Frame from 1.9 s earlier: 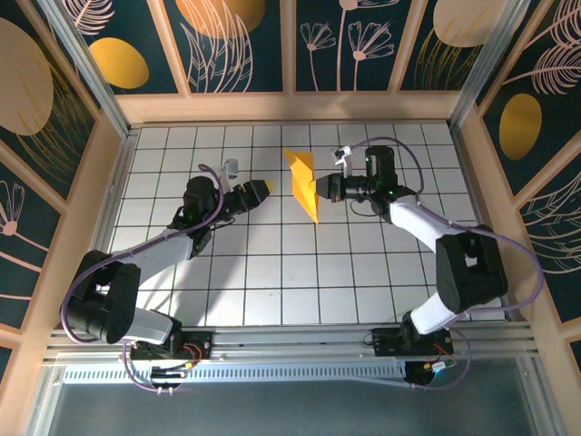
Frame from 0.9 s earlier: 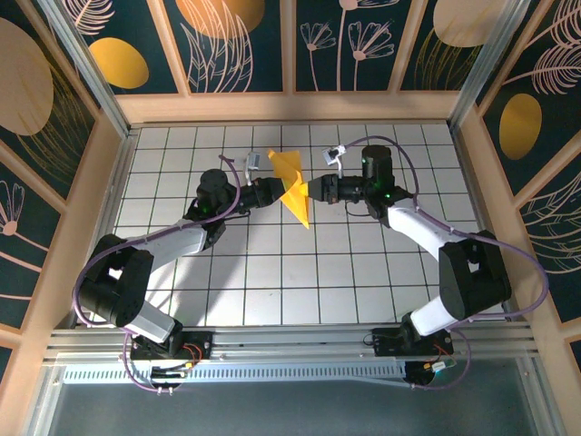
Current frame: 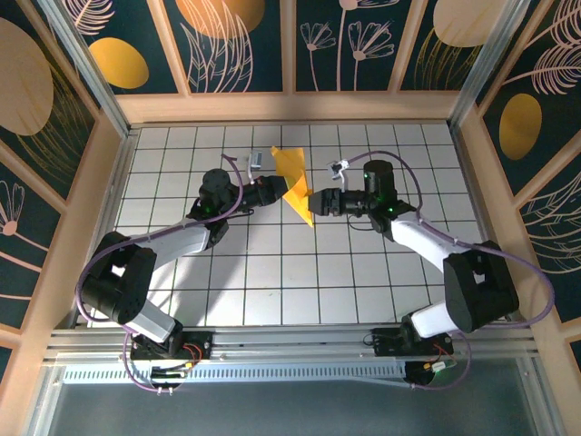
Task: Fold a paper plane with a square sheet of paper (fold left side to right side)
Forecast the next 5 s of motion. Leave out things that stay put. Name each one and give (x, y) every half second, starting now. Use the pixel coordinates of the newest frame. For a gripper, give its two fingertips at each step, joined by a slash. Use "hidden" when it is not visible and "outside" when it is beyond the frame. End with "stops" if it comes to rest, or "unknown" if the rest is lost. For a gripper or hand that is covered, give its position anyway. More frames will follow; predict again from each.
yellow folded paper: (295, 184) (295, 183) (308, 190) (320, 197) (320, 202) (319, 207) (319, 209) (319, 209) (316, 213) (305, 229) (307, 235)
robot's left gripper: (294, 182)/(294, 182) (292, 183)/(295, 181) (245, 179)/(259, 175) (190, 203)/(212, 190) (191, 206)/(214, 194) (231, 205)/(247, 198) (284, 202)/(297, 196) (298, 201)/(306, 196) (301, 200)/(301, 200) (295, 216)/(295, 216) (296, 218)/(296, 218)
robot's right gripper: (301, 202)/(308, 201) (303, 190)/(303, 190) (306, 181)/(306, 181) (324, 201)/(324, 201) (312, 221)/(323, 213) (324, 190)/(352, 188) (357, 189)/(377, 199) (362, 183)/(380, 194) (360, 189)/(375, 196) (329, 216)/(338, 217) (314, 228)/(321, 226)

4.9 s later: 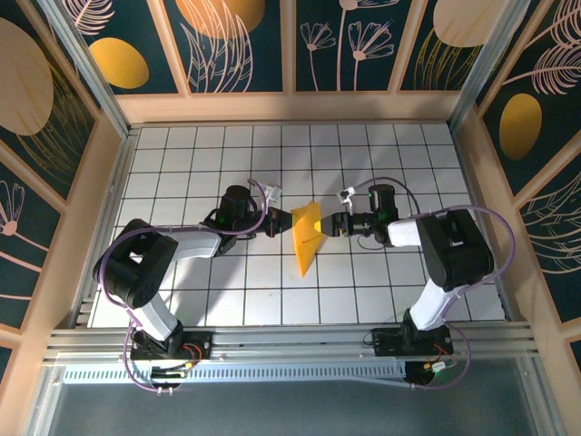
yellow folded paper: (307, 234) (309, 235) (309, 235) (311, 235) (313, 235) (313, 235) (315, 235) (316, 234) (318, 233) (323, 231) (327, 232)
robot's left gripper: (296, 218)/(296, 218) (295, 218)/(295, 218) (291, 218)/(294, 219) (284, 212)/(294, 215) (314, 241)/(327, 250) (304, 245)/(318, 256) (307, 250)/(312, 253) (310, 251)/(310, 251) (313, 248)/(313, 248) (316, 244)/(316, 244) (322, 247)/(322, 247)
robot's right gripper: (315, 226)/(322, 224) (312, 222)/(315, 220) (317, 218)/(317, 218) (321, 218)/(321, 218) (324, 219)/(324, 219) (323, 218)/(323, 218) (324, 219)/(324, 219) (328, 222)/(328, 222) (361, 202)/(367, 206) (358, 216)/(364, 220) (344, 217)/(351, 220)

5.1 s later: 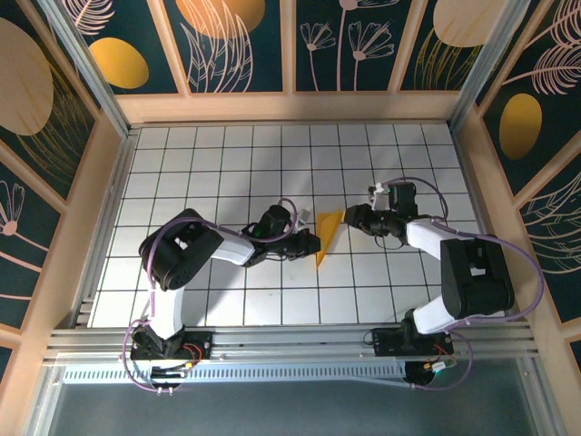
robot's right gripper: (342, 218)/(349, 221) (337, 223)/(343, 226) (334, 227)/(340, 231) (330, 232)/(337, 235) (329, 233)/(335, 236) (329, 233)/(335, 237) (329, 233)/(335, 237) (329, 233)/(335, 237) (330, 233)/(336, 236) (332, 231)/(339, 235) (330, 229)/(330, 229)

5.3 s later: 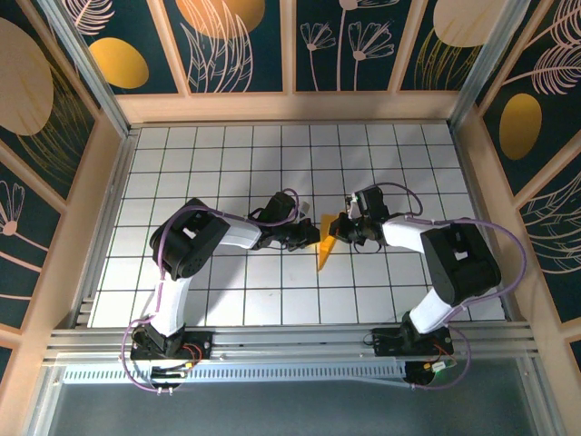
robot's left gripper: (320, 240)/(320, 240) (320, 240)/(320, 240) (320, 240)/(320, 240) (310, 224)/(312, 223) (329, 245)/(329, 245) (326, 252)/(326, 252) stops
robot's right gripper: (330, 233)/(330, 233) (331, 233)/(331, 233) (332, 236)/(332, 236) (332, 236)/(332, 236) (332, 236)/(332, 236) (332, 236)/(332, 236) (332, 236)/(332, 236) (333, 229)/(333, 229) (327, 239)/(327, 239) (328, 239)/(328, 239) (343, 221)/(343, 221)

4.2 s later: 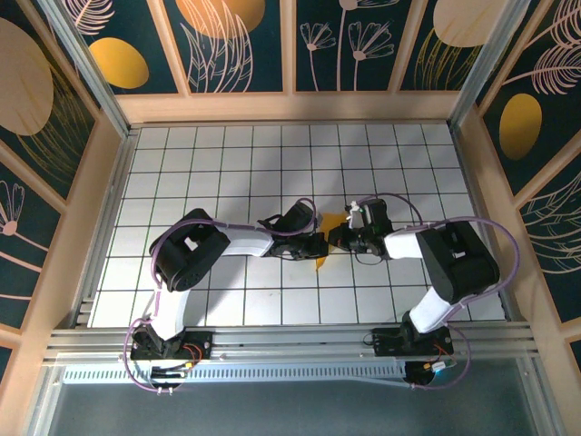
robot's left gripper: (325, 253)/(325, 253) (325, 253)/(325, 253) (325, 253)/(325, 253) (325, 253)/(325, 253) (324, 253)/(324, 253) (323, 253)/(323, 253) (326, 255)/(326, 255) (326, 258)/(326, 258) (324, 261)/(324, 261) (323, 264)/(323, 264) (319, 266)/(319, 266)
robot's right gripper: (327, 239)/(328, 239) (333, 232)/(333, 232) (348, 216)/(348, 216) (354, 207)/(354, 207) (329, 231)/(329, 231) (327, 240)/(327, 240) stops

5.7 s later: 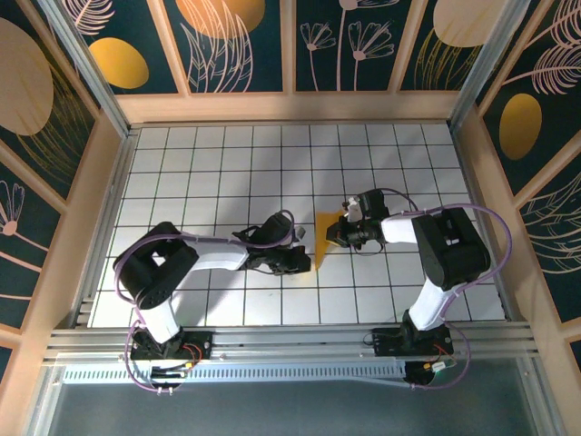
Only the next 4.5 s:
yellow folded paper: (327, 233) (328, 233) (328, 233) (327, 233) (326, 233) (325, 233) (327, 226) (328, 223) (327, 219) (322, 207)
robot's left gripper: (309, 269)/(309, 269) (328, 252)/(328, 252) (328, 256)/(328, 256) (325, 261)/(325, 261) (318, 269)/(318, 269) (313, 274)/(313, 274) (310, 266)/(310, 266) (265, 217)/(276, 213) (250, 216)/(265, 211) (225, 210)/(249, 198)
robot's right gripper: (325, 239)/(325, 239) (325, 239)/(325, 239) (325, 239)/(325, 239) (324, 239)/(325, 239) (324, 239)/(324, 239) (323, 238)/(323, 238) (324, 228)/(327, 229) (325, 207)/(339, 208) (327, 220)/(333, 220) (329, 195)/(329, 195)

